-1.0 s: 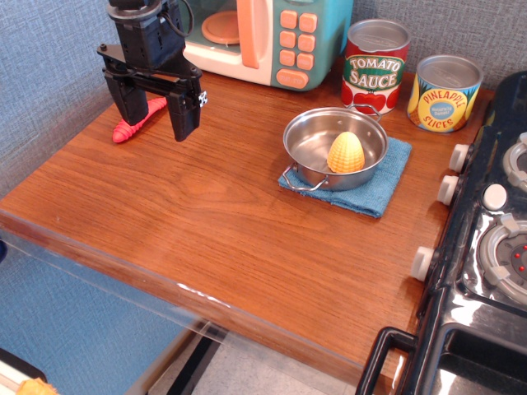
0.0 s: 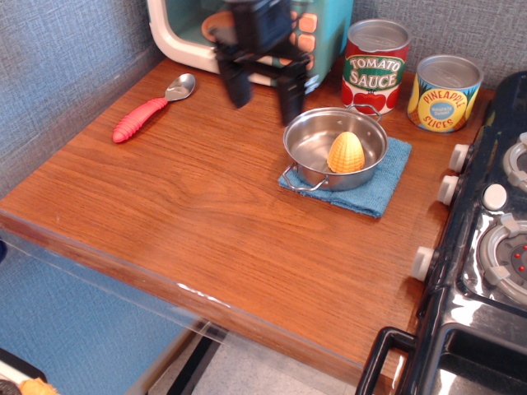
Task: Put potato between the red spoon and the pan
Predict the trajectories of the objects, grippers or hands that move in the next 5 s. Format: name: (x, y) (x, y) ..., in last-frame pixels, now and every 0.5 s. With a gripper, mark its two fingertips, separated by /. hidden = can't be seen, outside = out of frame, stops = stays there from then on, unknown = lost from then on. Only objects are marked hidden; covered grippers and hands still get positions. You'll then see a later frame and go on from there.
yellow toy corn: (346, 154) (346, 154) (341, 151) (337, 149) (334, 137) (298, 78) (240, 66) (233, 88) (225, 109) stops
black robot gripper: (240, 105)/(290, 123) (293, 122)/(340, 144) (307, 145)/(352, 168) (314, 150)/(350, 166) (314, 139)/(349, 154) (280, 87)/(315, 97) (222, 73)/(255, 83) (214, 95)/(246, 105) (206, 117)/(236, 127) (194, 112)/(233, 123) (178, 104)/(221, 115)

